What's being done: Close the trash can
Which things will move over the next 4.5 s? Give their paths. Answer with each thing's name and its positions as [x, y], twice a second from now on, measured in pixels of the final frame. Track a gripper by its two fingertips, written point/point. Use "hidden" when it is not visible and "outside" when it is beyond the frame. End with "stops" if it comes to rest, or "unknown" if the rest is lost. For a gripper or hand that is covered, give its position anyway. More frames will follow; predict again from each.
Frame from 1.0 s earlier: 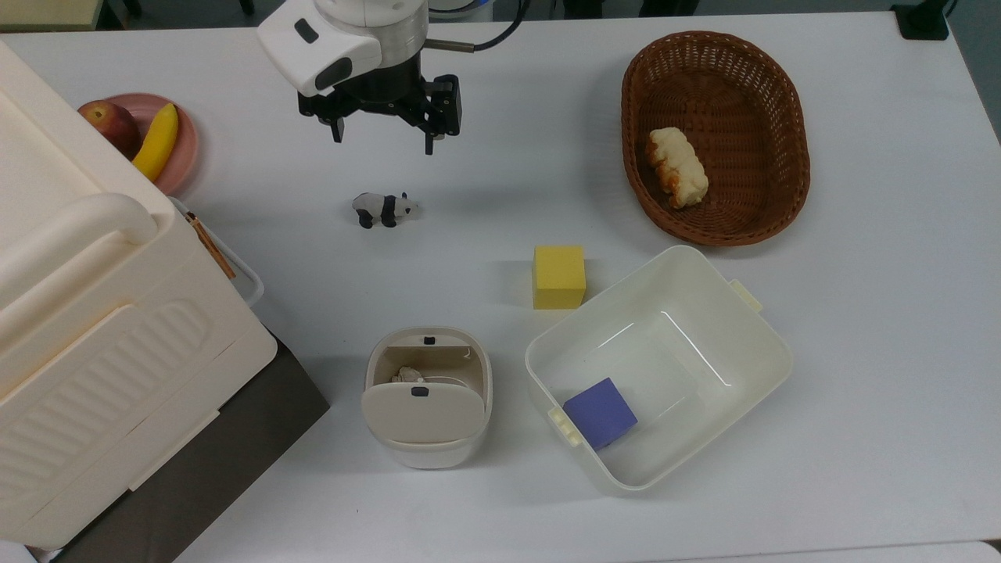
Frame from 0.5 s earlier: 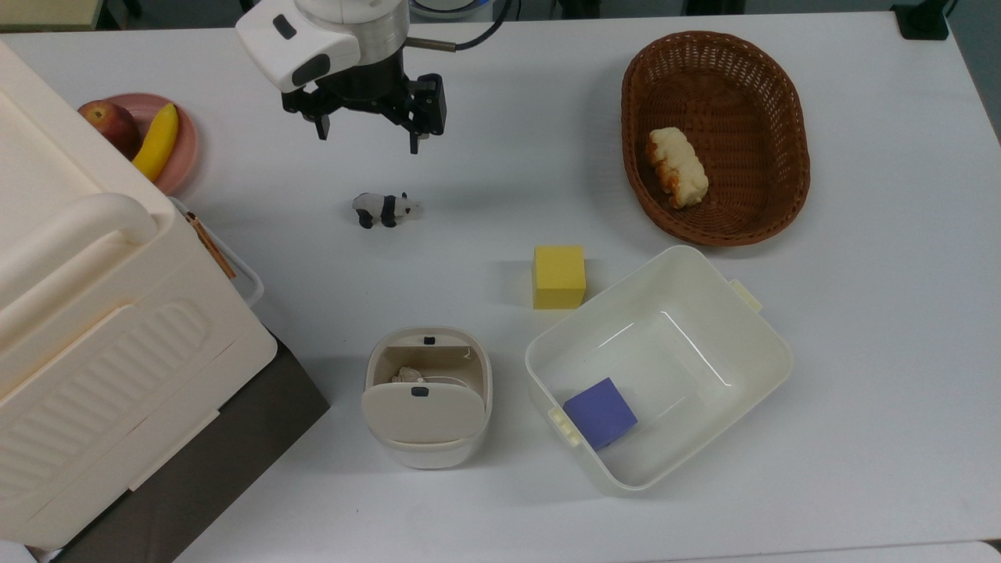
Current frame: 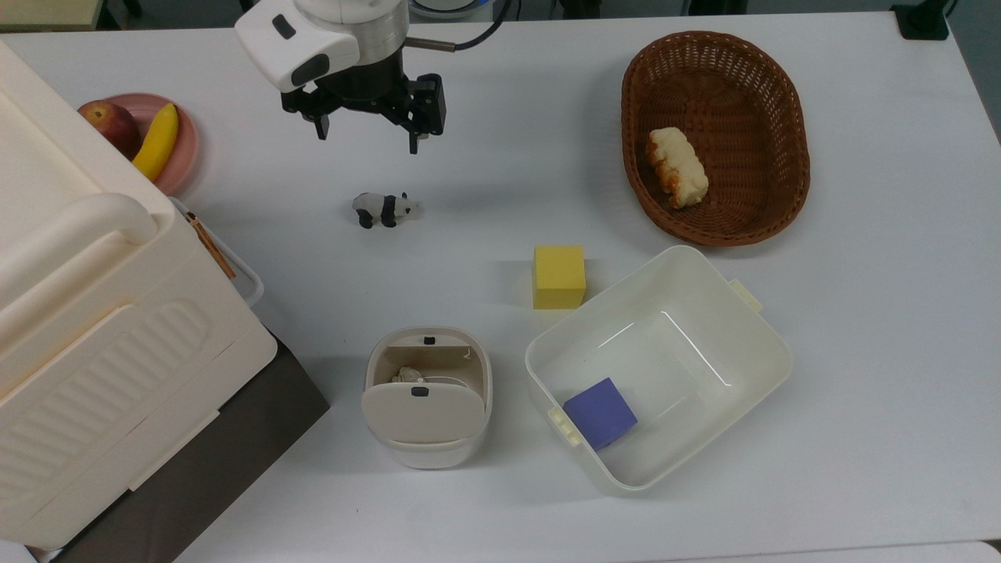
white trash can lid: [424, 413] [424, 413] [424, 413] [424, 413] [424, 413] [424, 413] [425, 401] [426, 387] stops
gripper: [329, 134]/[412, 148] [328, 138]/[402, 147] [362, 159]/[377, 159] [357, 247]/[370, 247] [431, 339]/[443, 338] [404, 384]/[417, 384] [416, 390]/[428, 390] [422, 352]/[431, 352] [416, 361]/[425, 361] [409, 334]/[421, 335]

